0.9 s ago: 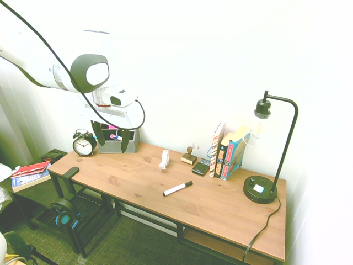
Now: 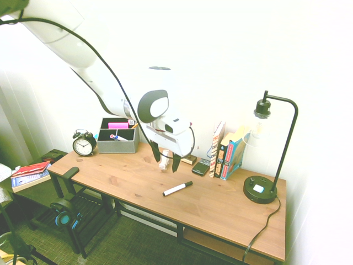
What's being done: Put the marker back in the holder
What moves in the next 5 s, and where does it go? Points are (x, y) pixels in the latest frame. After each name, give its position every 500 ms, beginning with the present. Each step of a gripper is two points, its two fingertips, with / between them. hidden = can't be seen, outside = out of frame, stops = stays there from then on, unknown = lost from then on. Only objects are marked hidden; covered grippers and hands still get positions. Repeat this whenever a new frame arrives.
white marker with black cap: (178, 189) (178, 189) (178, 189) (178, 189) (178, 189) (153, 161) (133, 148) (115, 139) (96, 130) (98, 133) (103, 137)
gripper: (174, 169)/(159, 159) (179, 192)/(165, 180) (179, 191)/(166, 179) (178, 191)/(169, 183) (176, 190)/(173, 188) (154, 162)/(153, 161) (92, 137)/(91, 135) (76, 131)/(76, 130) (92, 129)/(91, 128) (99, 130)/(99, 129) (101, 133)/(100, 129)

